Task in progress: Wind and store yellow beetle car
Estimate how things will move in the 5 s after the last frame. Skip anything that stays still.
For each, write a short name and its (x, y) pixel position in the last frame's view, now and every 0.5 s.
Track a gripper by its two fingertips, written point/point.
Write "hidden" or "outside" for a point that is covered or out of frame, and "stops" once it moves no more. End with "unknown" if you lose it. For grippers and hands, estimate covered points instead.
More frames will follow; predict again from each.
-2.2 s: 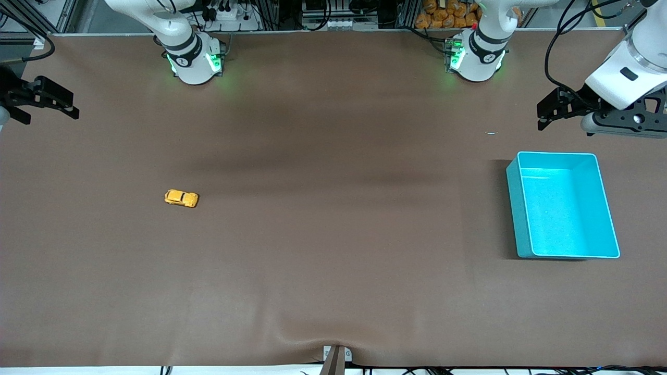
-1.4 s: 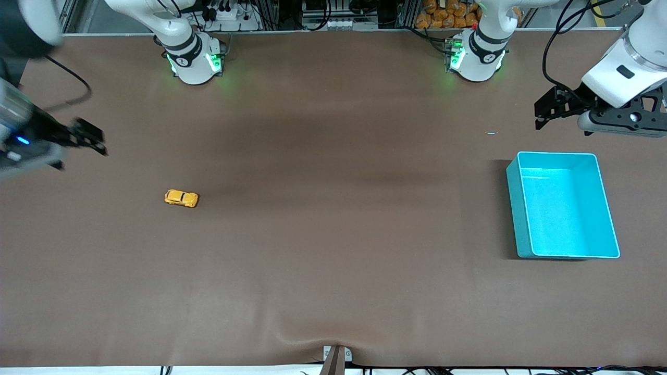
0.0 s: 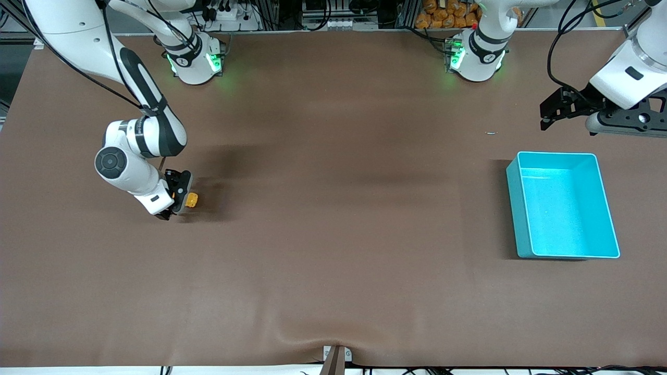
yellow beetle toy car: (181, 198) (181, 198) (179, 198) (173, 198) (167, 198) (157, 199) (147, 200) (137, 201) (128, 202) (124, 202) (162, 201)
robot's right gripper: (170, 212)/(178, 187) (172, 209)/(176, 190) (174, 204)/(176, 192) (172, 204)/(173, 192) (161, 204)/(162, 192) (151, 204)/(152, 192) (140, 205)/(141, 193) (130, 206)/(131, 194) (119, 206)/(120, 194) (115, 206)/(116, 194) (112, 211)/(113, 189)

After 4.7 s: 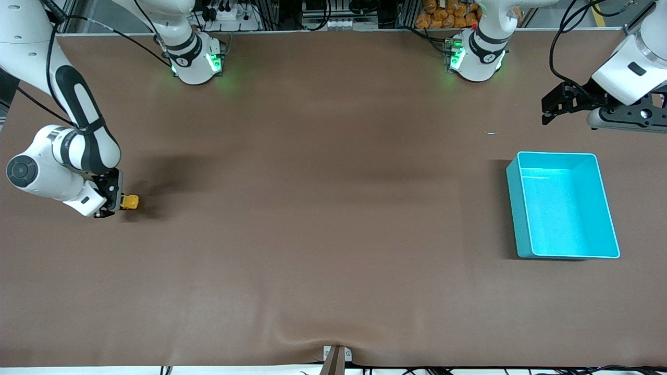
yellow beetle toy car: (123, 202) (179, 200) (290, 191) (434, 171) (531, 147) (581, 127) (599, 119) stops
robot's left gripper: (546, 121)/(590, 125) (546, 121)/(590, 125) (546, 121)/(590, 125) (546, 123)/(590, 127) (546, 124)/(590, 128) (545, 126)/(589, 130) (548, 127)/(591, 130) (548, 128)/(591, 131) (615, 132)/(657, 126) (664, 130)/outside outside
robot's right gripper: (114, 206)/(115, 194) (104, 211)/(105, 185) (92, 208)/(95, 182) (92, 208)/(95, 181) (91, 207)/(95, 181) (92, 208)/(96, 181) (94, 208)/(98, 182) (94, 212)/(99, 185) (84, 213)/(91, 185) (63, 212)/(80, 183) (58, 208)/(87, 187)

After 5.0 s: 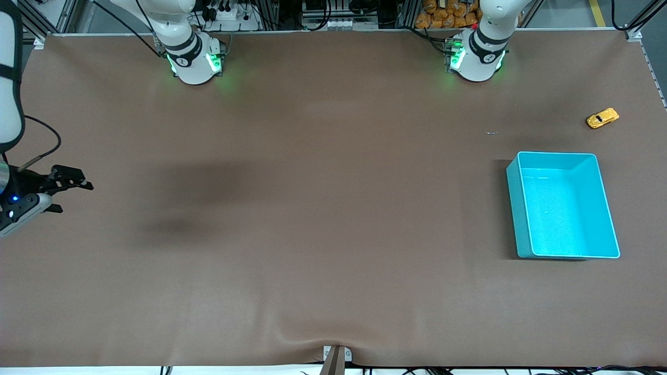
yellow beetle toy car: (602, 118) (602, 118) (602, 118) (602, 118) (602, 118) (602, 118) (602, 118) (603, 118) (607, 118) (612, 118) (629, 117)
robot's left gripper: outside (661, 128)/outside (653, 125)/(654, 99) (632, 131)/(627, 106) (622, 133)/(615, 110) (612, 132)/(605, 109) (615, 129)/(607, 107) (609, 128)/(601, 106) (612, 126)/(604, 106) (611, 124)/(606, 113) (638, 117)/(635, 106)
robot's right gripper: (59, 208)/(87, 187) (71, 211)/(103, 195) (85, 211)/(118, 201) (79, 211)/(113, 202) (77, 212)/(112, 204) (77, 213)/(111, 204) (76, 208)/(111, 200) stops

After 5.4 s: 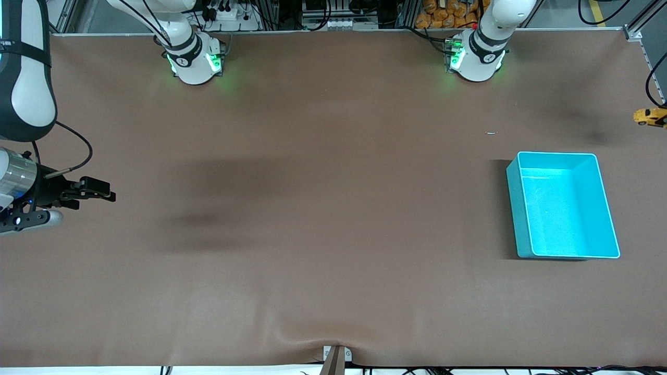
yellow beetle toy car: (651, 117) (644, 138) (641, 142) (634, 153) (623, 173) (602, 186) (578, 196) (562, 203) (555, 207) stops
robot's left gripper: (660, 124)/(661, 112) (640, 147)/(648, 138) (637, 143)/(651, 140) (643, 146)/(659, 147) (624, 170)/(640, 172) (592, 187)/(607, 188) (568, 197)/(583, 197) (556, 202)/(570, 203) (551, 207)/(565, 207) (549, 210)/(577, 211) (569, 204)/(604, 203)
robot's right gripper: (76, 205)/(110, 198) (71, 205)/(105, 198) (62, 199)/(97, 193) (61, 180)/(97, 175) (58, 169)/(95, 165) (43, 163)/(84, 159) (43, 156)/(83, 153) stops

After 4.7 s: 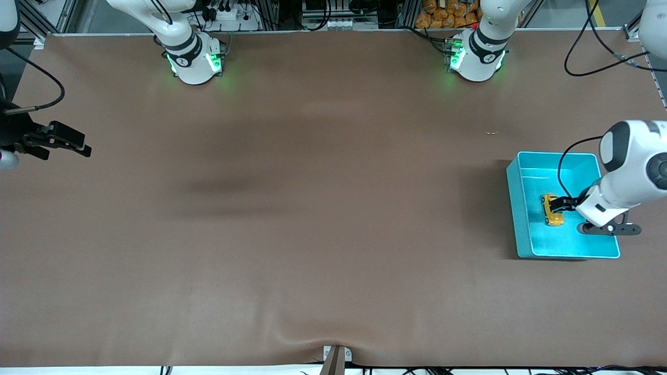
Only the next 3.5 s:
robot's left gripper: (557, 210)/(589, 210) (578, 199)/(615, 196) (588, 180)/(629, 176) (584, 141)/(629, 137) (578, 127)/(626, 127) (572, 131)/(619, 132) (568, 133)/(614, 134) (568, 133)/(614, 134)

